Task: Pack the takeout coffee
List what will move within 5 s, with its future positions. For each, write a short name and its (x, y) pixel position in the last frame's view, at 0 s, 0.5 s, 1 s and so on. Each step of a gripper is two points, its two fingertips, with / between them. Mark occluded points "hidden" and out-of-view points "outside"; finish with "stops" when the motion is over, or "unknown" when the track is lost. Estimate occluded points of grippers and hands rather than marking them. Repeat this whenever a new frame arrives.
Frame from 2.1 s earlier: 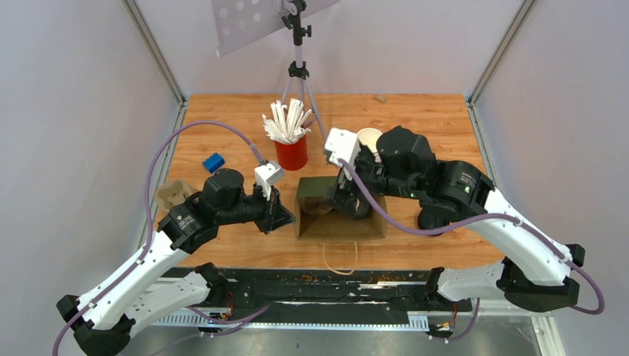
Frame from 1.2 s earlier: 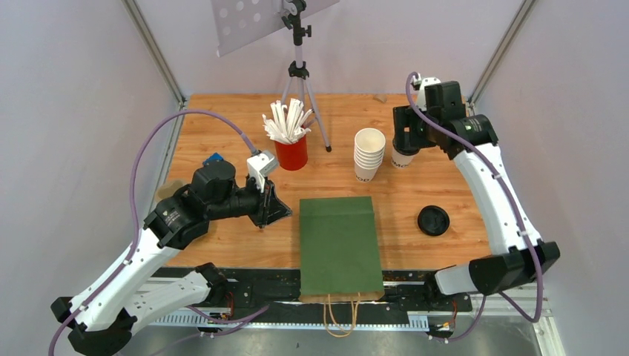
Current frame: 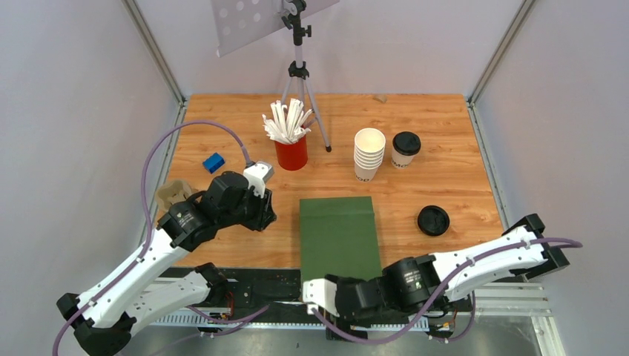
green paper bag: (340, 249) (340, 249) (338, 249) (336, 243) (335, 236) (335, 227) (333, 217) (332, 209) stops
robot's left gripper: (269, 214)/(275, 217) (265, 216)/(272, 218) (264, 216)/(270, 218) (263, 217)/(269, 219) (267, 223)/(274, 226) (268, 223)/(277, 229) (274, 217)/(285, 225) (275, 211)/(288, 220) (282, 209)/(294, 217) (290, 215)/(290, 215) (289, 213)/(289, 213)
robot's right gripper: (341, 334)/(340, 300) (340, 346)/(341, 316) (337, 323)/(337, 320) (332, 299)/(332, 297) (331, 269)/(331, 267) (328, 239)/(329, 238) (328, 215)/(329, 213) (327, 201)/(328, 200) (327, 199)/(328, 198) (326, 196)/(326, 195) (322, 212)/(343, 184)

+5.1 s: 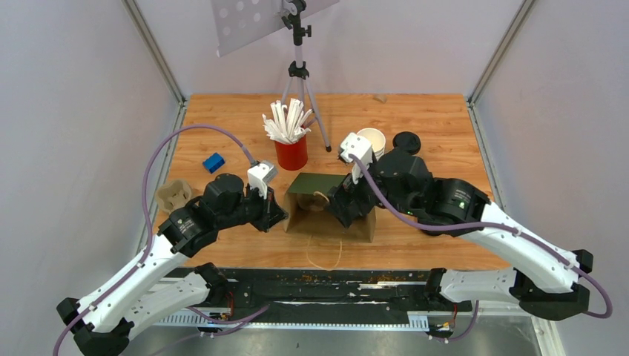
robot's right gripper: (325, 206)/(349, 177) (361, 125)/(396, 114) (405, 136)/(430, 135) (394, 141)/(420, 136) (394, 142)/(419, 136) (396, 141)/(422, 136) (396, 139)/(422, 134) (395, 137)/(420, 131) (395, 142)/(419, 136) stops

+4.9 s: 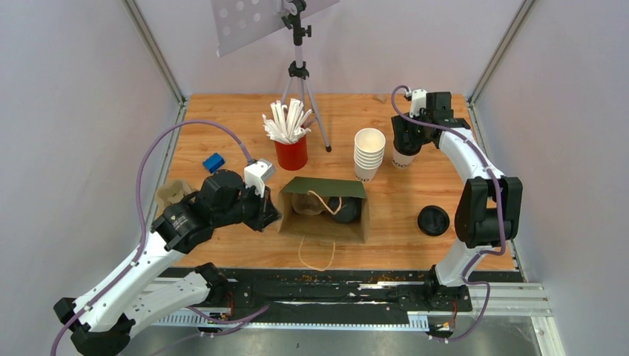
coffee cup with black lid: (405, 149) (405, 149) (405, 149) (409, 146) (375, 130) (348, 147) (333, 173) (322, 186) (316, 196) (310, 205) (313, 213)
stack of white paper cups: (369, 154) (369, 154) (369, 154) (369, 154) (346, 164) (330, 166) stops
robot's right gripper: (396, 143)/(421, 136) (398, 145)/(421, 138) (399, 144)/(419, 138) (402, 143)/(423, 137) (365, 119)/(389, 101) (350, 155)/(367, 127) (340, 177)/(351, 147) (336, 192)/(342, 159) (319, 212)/(326, 178) (310, 230)/(308, 198) (317, 233)/(313, 204)

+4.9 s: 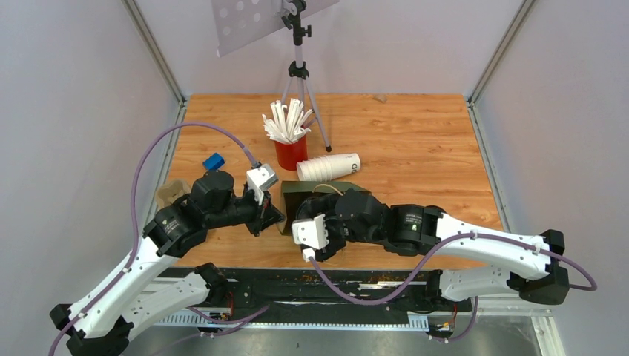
robot's right gripper: (317, 232)/(312, 203) (312, 233)/(307, 206) (309, 234)/(304, 207) (312, 229)/(307, 203) (308, 232)/(301, 206) (308, 225)/(302, 200) (305, 225)/(299, 200) (306, 223)/(301, 198) stops

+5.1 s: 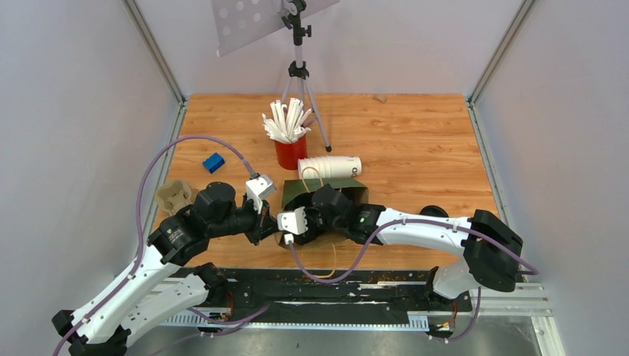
green paper bag: (322, 212) (322, 211) (322, 211) (321, 211) (321, 211) (320, 212) (318, 213) (318, 213) (311, 211) (305, 211) (305, 208)
coffee cup with black lid: (306, 208) (306, 207) (305, 207) (305, 207) (304, 208) (302, 210) (300, 215) (298, 220) (292, 224) (286, 222) (285, 221)
coffee cup with black lid: hidden hidden hidden hidden hidden hidden hidden (331, 210) (323, 212) (318, 207) (317, 206)
robot's left gripper: (283, 228)/(283, 228) (282, 227)/(282, 227) (282, 226)/(282, 226) (282, 226)/(282, 226) (282, 228)/(282, 228) (282, 229)/(282, 229) (281, 231)/(281, 231) (280, 232)/(280, 232) (278, 229)/(278, 229) (268, 217)/(279, 224) (244, 166)/(273, 179)
robot's right gripper: (303, 220)/(300, 195) (303, 218)/(300, 194) (304, 220)/(300, 193) (306, 221)/(303, 194) (311, 224)/(308, 196) (314, 228)/(311, 199) (309, 229)/(307, 201) (302, 220)/(302, 193) (297, 214)/(298, 185) (291, 199)/(299, 163) (304, 182)/(326, 147)

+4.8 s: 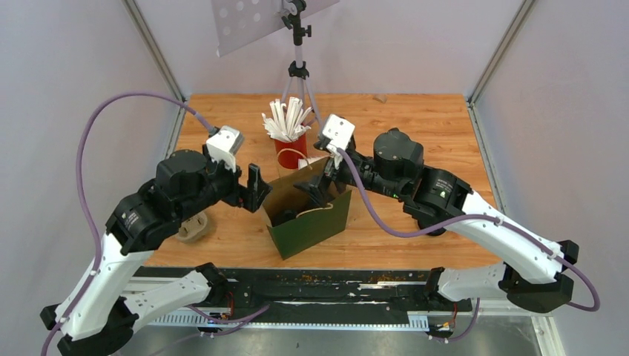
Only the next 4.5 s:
white paper-wrapped straw: (282, 129) (282, 129) (282, 129) (282, 129) (282, 129) (279, 128) (267, 124) (263, 140) (279, 167) (288, 193)
robot's left gripper: (244, 173)/(272, 187) (237, 148)/(268, 153) (262, 132)/(279, 133) (275, 132)/(285, 132) (283, 133)/(285, 133) (277, 121)/(277, 121) (250, 113)/(250, 113) (233, 145)/(233, 145) (249, 163)/(249, 163) (254, 173)/(265, 175)
robot's right gripper: (295, 182)/(314, 145) (321, 177)/(348, 148) (338, 181)/(364, 153) (337, 186)/(362, 162) (345, 188)/(370, 164) (342, 189)/(370, 167) (342, 176)/(374, 156) (339, 168)/(371, 152) (342, 170)/(375, 155) (348, 172)/(381, 157)

